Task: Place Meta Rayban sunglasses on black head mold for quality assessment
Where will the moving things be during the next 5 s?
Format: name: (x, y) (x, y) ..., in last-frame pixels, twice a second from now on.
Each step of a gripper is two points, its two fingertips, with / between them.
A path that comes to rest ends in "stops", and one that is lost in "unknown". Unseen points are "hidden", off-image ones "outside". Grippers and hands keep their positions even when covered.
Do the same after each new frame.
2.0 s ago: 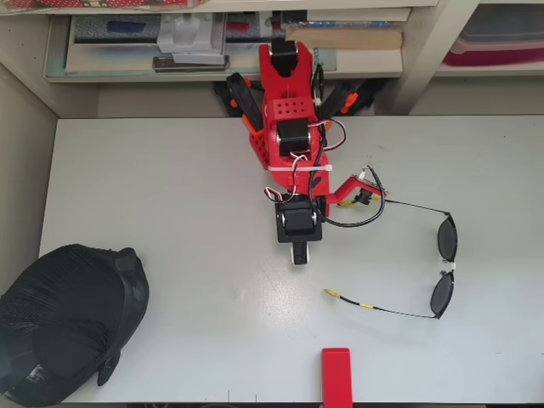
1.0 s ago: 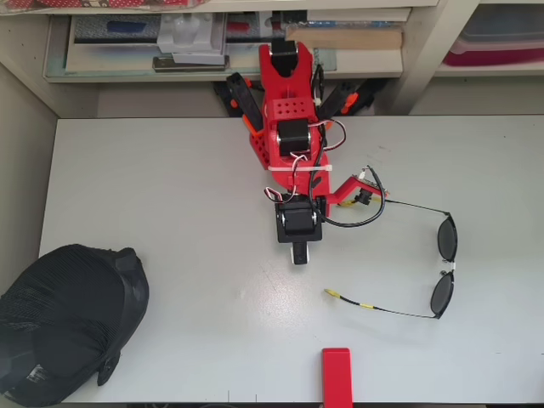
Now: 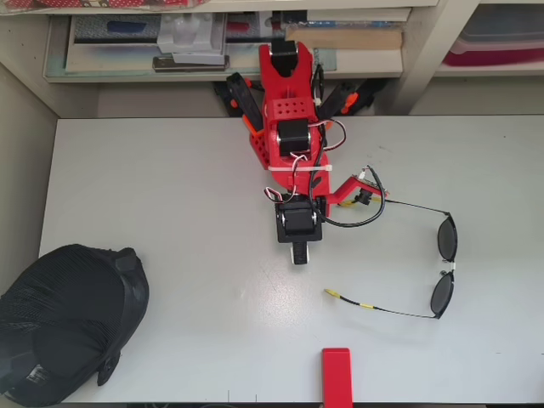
black robot gripper: (299, 263)/(299, 258) (299, 263)/(299, 258) (299, 263)/(299, 258) (299, 263)/(299, 258) (303, 251)/(303, 246) (308, 246)/(307, 241) (339, 252)/(341, 247) (375, 259)/(383, 256) (404, 262)/(419, 262) (432, 265)/(456, 267) (444, 265)/(469, 269)

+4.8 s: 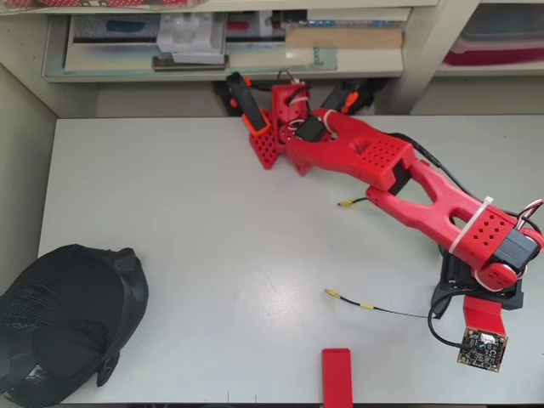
black robot gripper: (444, 266)/(469, 269) (444, 264)/(468, 268) (447, 260)/(470, 263) (444, 261)/(466, 265) (445, 260)/(465, 264) (447, 261)/(463, 264) (451, 263)/(459, 264) stops

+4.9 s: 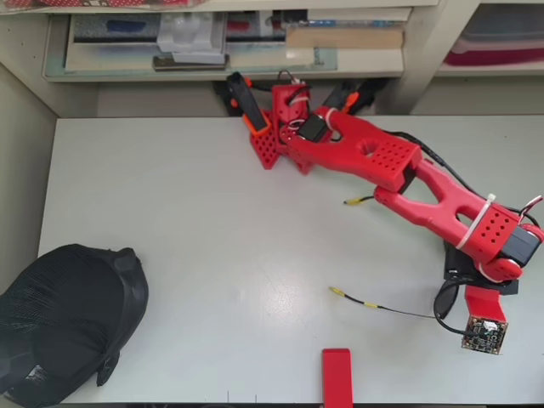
black sunglasses with yellow tape: (418, 261) (402, 264) (381, 248) (348, 263) (328, 277) (313, 274) (300, 276) (290, 286) (279, 296) (268, 299) (256, 302)
black robot gripper: (455, 263)/(461, 264) (439, 263)/(445, 263) (418, 247)/(424, 247) (384, 256)/(390, 255) (362, 260)/(367, 257) (342, 249)/(346, 244) (325, 245)/(328, 240) (311, 254)/(314, 249) (298, 263)/(300, 257) (283, 265)/(285, 260) (269, 266)/(270, 261)

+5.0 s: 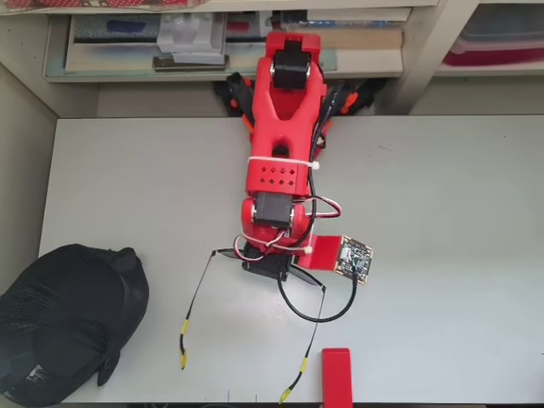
black sunglasses with yellow tape: (256, 302) (211, 290) (134, 268) (150, 232) (158, 211) (155, 215) (152, 223) (150, 230) (147, 237) (141, 243) (138, 245)
black robot gripper: (269, 266)/(270, 261) (225, 253)/(228, 248) (157, 229)/(160, 224) (171, 197)/(174, 191) (179, 178)/(183, 174) (179, 184)/(182, 180) (177, 193)/(181, 189) (175, 201)/(179, 197) (173, 209)/(177, 205) (166, 215)/(170, 211) (163, 217)/(168, 212)

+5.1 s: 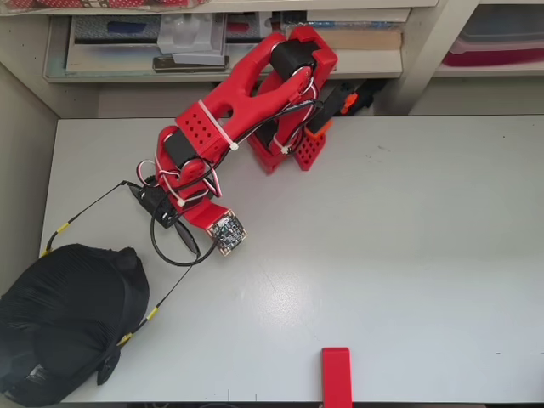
black sunglasses with yellow tape: (138, 246) (126, 252) (132, 250) (132, 250) (131, 256) (124, 260) (117, 264) (114, 269) (111, 273) (103, 279) (101, 280)
black robot gripper: (163, 217)/(167, 212) (152, 222)/(156, 218) (159, 220)/(163, 216) (159, 220)/(163, 216) (156, 227)/(161, 223) (150, 230)/(154, 226) (144, 234)/(148, 229) (142, 238)/(146, 234) (140, 242)/(144, 238) (131, 248)/(135, 244) (129, 249)/(133, 245)

